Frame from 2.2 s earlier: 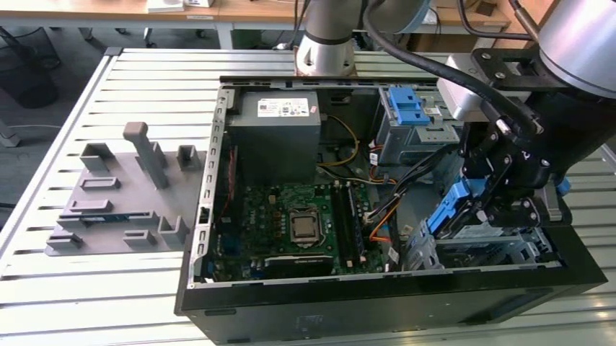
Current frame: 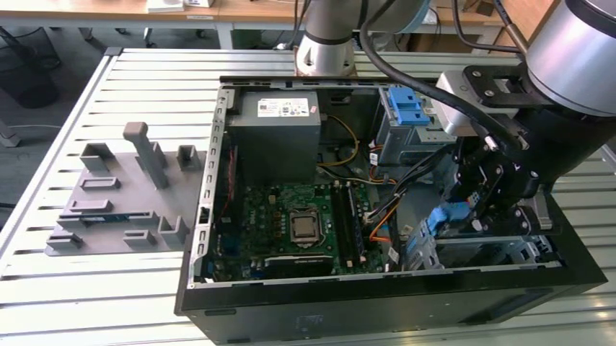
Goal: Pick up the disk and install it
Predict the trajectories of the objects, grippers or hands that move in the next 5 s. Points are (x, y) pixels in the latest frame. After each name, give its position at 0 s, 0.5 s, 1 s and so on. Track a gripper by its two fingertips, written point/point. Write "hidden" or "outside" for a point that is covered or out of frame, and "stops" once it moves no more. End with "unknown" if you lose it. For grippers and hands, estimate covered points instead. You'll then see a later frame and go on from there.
gripper: (458, 203)/(467, 226) (457, 201)/(468, 228) (458, 204)/(467, 225) (462, 213)/(463, 216) (462, 214)/(462, 215) (462, 214)/(462, 215) (462, 214)/(462, 215) (466, 214)/(467, 215) (479, 214)/(480, 214) (498, 213)/(498, 214) (506, 212)/(506, 213)

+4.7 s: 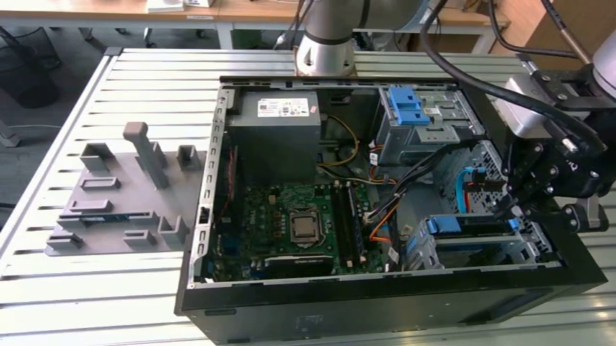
gripper: (505, 213)/(505, 213) (507, 211)/(507, 211) (506, 204)/(506, 205) (503, 197)/(504, 197) (502, 190)/(502, 191) (497, 179)/(497, 180) (497, 178)/(497, 178) (494, 174)/(499, 184) (492, 177)/(498, 187) stops

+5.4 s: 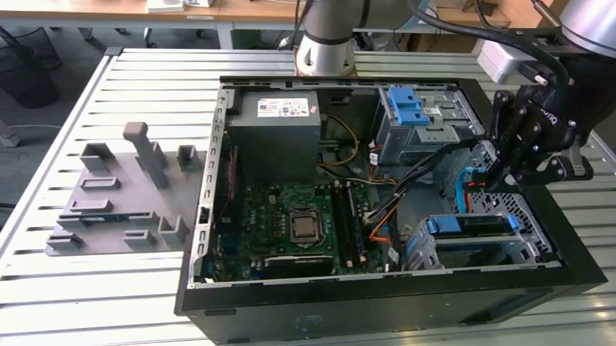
gripper: (495, 179)/(500, 188) (494, 177)/(500, 186) (492, 175)/(497, 184) (490, 176)/(496, 185) (490, 178)/(494, 186) (486, 173)/(489, 178) (485, 172)/(487, 176) (488, 179)/(490, 183) (491, 189)/(493, 194) (492, 195)/(494, 199) (492, 195)/(494, 199)

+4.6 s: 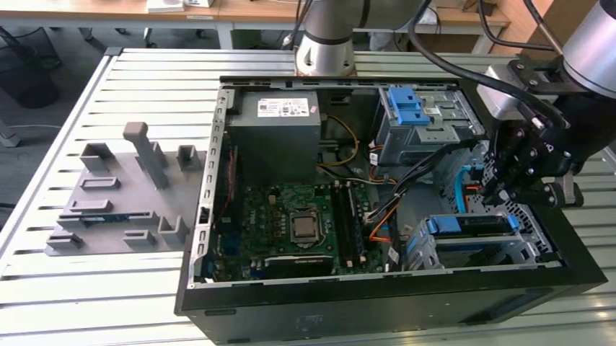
gripper: (492, 195)/(494, 199) (492, 195)/(494, 200) (494, 201)/(496, 205) (493, 201)/(495, 206) (494, 204)/(496, 209) (494, 208)/(496, 213) stops

